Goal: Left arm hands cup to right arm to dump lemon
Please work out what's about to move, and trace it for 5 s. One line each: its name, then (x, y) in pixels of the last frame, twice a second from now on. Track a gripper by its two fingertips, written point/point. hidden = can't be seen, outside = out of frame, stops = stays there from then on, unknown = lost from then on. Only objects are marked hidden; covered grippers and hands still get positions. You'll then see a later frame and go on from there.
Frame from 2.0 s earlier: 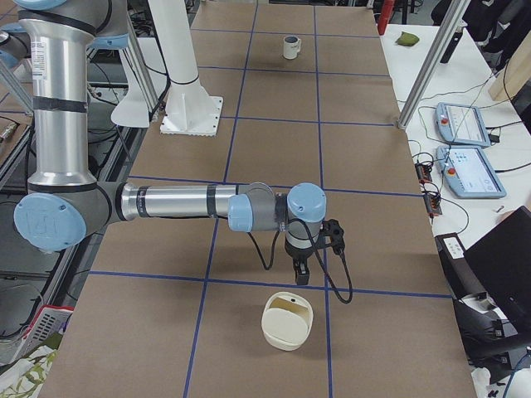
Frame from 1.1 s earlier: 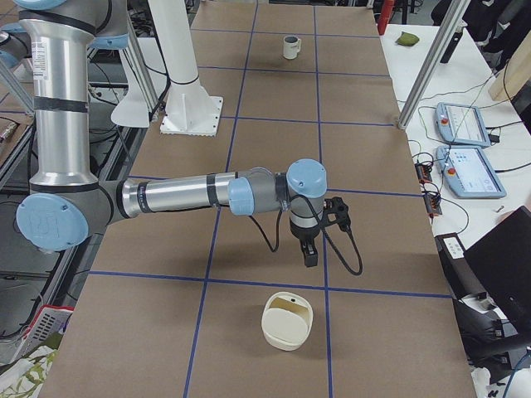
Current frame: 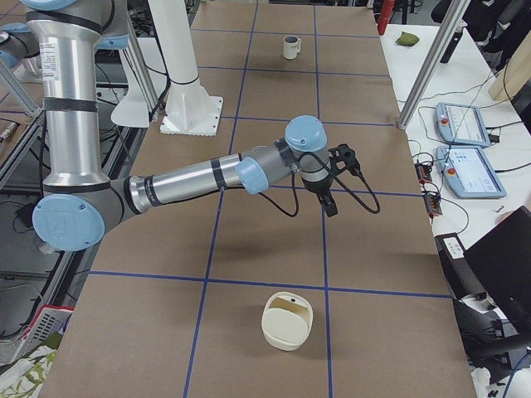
white mug: (291, 47) (291, 47) (291, 47) (291, 47) (291, 47) (291, 46) (290, 45) (300, 45) (312, 47) (316, 52) (320, 57)
robot's left gripper: outside (308, 8)/(307, 14) (296, 24)/(297, 29) (290, 33)/(291, 39) (289, 39)/(290, 44) (288, 41)/(288, 42) (288, 39)/(288, 39) (299, 38)/(299, 39) (310, 39)/(310, 40) (315, 45)/(315, 45) (318, 49)/(318, 49)
robot's right gripper: (318, 190)/(330, 214) (319, 175)/(331, 198) (318, 171)/(330, 194) (318, 171)/(330, 194) (318, 171)/(330, 194) (318, 172)/(330, 194) (320, 167)/(333, 189) (328, 132)/(345, 148) (328, 118)/(347, 128) (316, 98)/(333, 104) (299, 79)/(315, 84)

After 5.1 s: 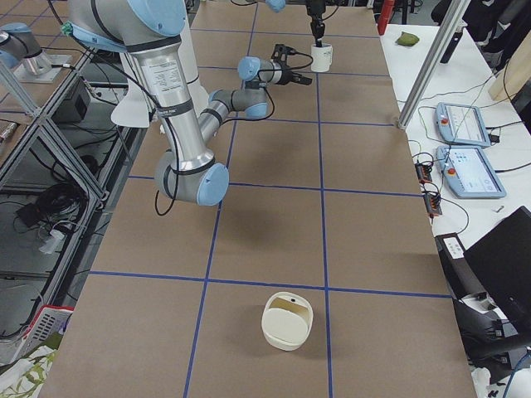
white mug: (321, 58) (315, 63) (310, 65) (305, 66) (299, 67) (297, 68) (295, 69) (294, 70) (295, 72) (308, 86) (325, 104)
robot's left gripper: (317, 50)/(317, 51) (313, 54)/(313, 54) (305, 59)/(305, 60) (300, 61)/(300, 61) (295, 60)/(295, 60) (293, 60)/(293, 60) (291, 61)/(291, 61) (291, 57)/(292, 58) (297, 44)/(300, 46) (305, 34)/(307, 38) (309, 17)/(307, 24)
robot's right gripper: (295, 76)/(311, 81) (291, 69)/(306, 75) (291, 68)/(306, 73) (290, 68)/(305, 74) (290, 69)/(305, 75) (290, 69)/(305, 75) (289, 69)/(304, 75) (290, 71)/(303, 76) (291, 72)/(304, 78) (305, 81)/(317, 89) (326, 98)/(336, 107)

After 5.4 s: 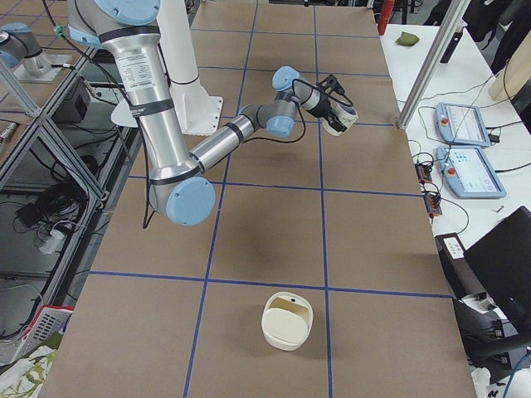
white mug: (340, 119) (335, 148) (325, 182) (306, 224) (301, 242) (302, 254) (304, 258) (308, 256) (305, 260) (301, 266) (296, 272)
yellow lemon: hidden hidden hidden (300, 223) (296, 238) (298, 251) hidden hidden hidden hidden hidden
robot's left gripper: (308, 3)/(304, 10) outside outside outside outside outside stops
robot's right gripper: (336, 117)/(345, 130) (336, 145)/(344, 162) (320, 172)/(322, 195) (306, 214)/(302, 240) (306, 227)/(298, 252) (307, 239)/(297, 262) (314, 245)/(302, 265) (322, 246)/(309, 260) (318, 250)/(305, 258) (312, 263)/(300, 264) (309, 270)/(299, 265)

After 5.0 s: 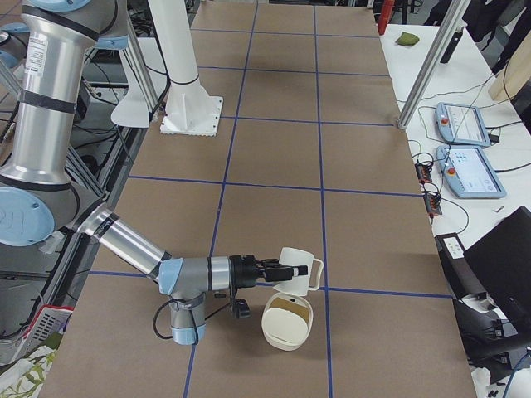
white mug: (296, 272) (296, 269) (295, 267) (295, 264) (295, 264) (293, 266) (288, 271) (282, 277) (283, 276) (285, 274) (297, 257)
robot's right gripper: (309, 270)/(299, 265) (309, 268)/(299, 260) (306, 265)/(297, 255) (306, 265)/(297, 255) (307, 263)/(298, 256) (309, 257)/(300, 262) (305, 254)/(298, 272) (288, 259)/(285, 286) (282, 266)/(285, 296) (284, 269)/(291, 296) (294, 253)/(301, 280)

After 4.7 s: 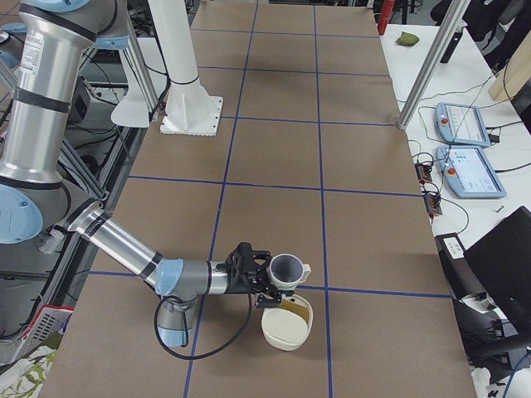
white mug: (286, 273) (304, 246) (322, 212) (339, 177) (350, 144) (343, 120) (342, 101) (340, 81) (336, 77) (332, 76) (328, 74)
robot's left gripper: outside outside outside outside (313, 3)/(312, 8) (310, 19)/(312, 22) (312, 29)/(316, 32) (322, 39)/(330, 41) (325, 47)/(334, 50) (322, 52)/(330, 55) (321, 59)/(328, 61)
robot's right gripper: (287, 265)/(294, 292) (302, 241)/(311, 267) (328, 202)/(342, 222) (342, 171)/(358, 186) (344, 142)/(358, 154) (338, 117)/(350, 126) (340, 94)/(351, 101) (338, 80)/(348, 86) (334, 78)/(344, 83) (328, 79)/(339, 81) (325, 76)/(336, 78)

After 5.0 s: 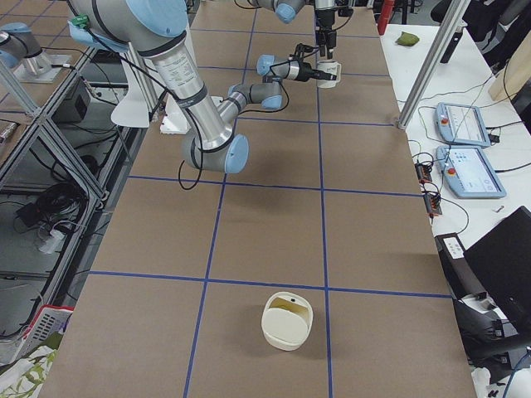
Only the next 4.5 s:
white mug: (328, 74) (327, 73) (326, 72) (326, 71) (326, 71) (327, 71) (327, 71) (329, 69) (333, 65) (334, 63)
robot's right gripper: (325, 76)/(336, 78) (324, 74)/(335, 76) (323, 73)/(334, 75) (324, 73)/(334, 75) (321, 71)/(333, 74) (321, 72)/(332, 75) (318, 73)/(330, 77) (309, 79)/(321, 83) (307, 85)/(318, 91) (322, 97)/(333, 106)

